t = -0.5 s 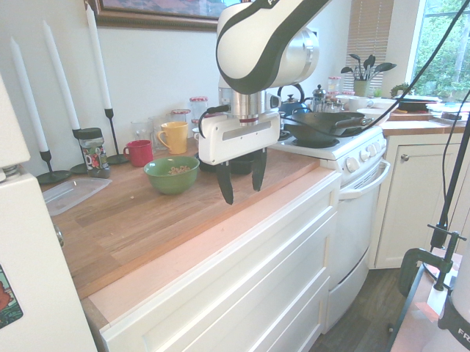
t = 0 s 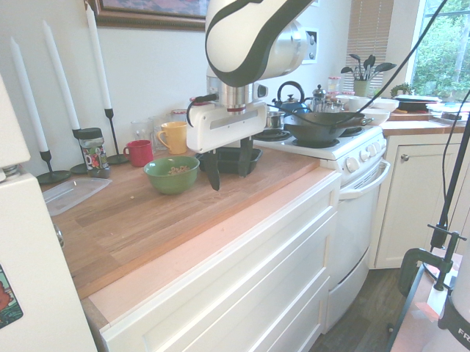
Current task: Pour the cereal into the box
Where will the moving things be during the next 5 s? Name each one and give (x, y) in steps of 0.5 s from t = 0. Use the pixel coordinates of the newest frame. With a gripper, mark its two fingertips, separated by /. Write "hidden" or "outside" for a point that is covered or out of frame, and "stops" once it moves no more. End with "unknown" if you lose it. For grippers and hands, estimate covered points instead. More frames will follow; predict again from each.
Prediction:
green bowl: (172, 175) (172, 175) (172, 175) (172, 175) (173, 175) (176, 174) (180, 173) (184, 169) (188, 141) (206, 130) (221, 128)
tan cereal: (178, 172) (178, 172) (178, 172) (178, 172) (179, 172) (181, 171) (184, 170) (189, 167) hidden hidden hidden
robot gripper: (217, 191)/(243, 177) (187, 189)/(211, 173) (157, 187)/(179, 169) (156, 190)/(173, 171) (162, 195)/(174, 175) (168, 195)/(173, 177) (172, 194)/(175, 177) (168, 186)/(173, 167) (168, 154)/(175, 137) (184, 139)/(194, 123) (198, 131)/(210, 118)

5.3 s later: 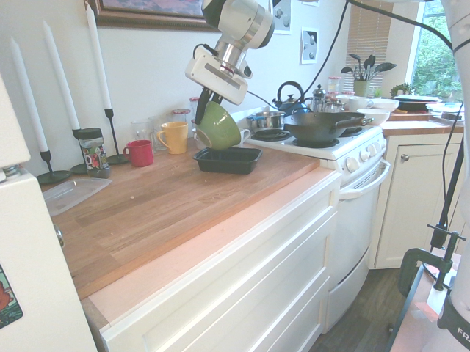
green bowl: (218, 126) (218, 130) (216, 134) (215, 128) (215, 128) (216, 127) (213, 126) (204, 130) (193, 136) (179, 154) (162, 179)
robot gripper: (197, 124)/(212, 113) (199, 124)/(215, 115) (198, 123)/(215, 117) (199, 114)/(217, 111) (202, 110)/(219, 109) (204, 108)/(221, 108) (196, 114)/(213, 110) (183, 129)/(196, 118) (172, 144)/(180, 129) (160, 167)/(166, 149) (146, 197)/(150, 176)

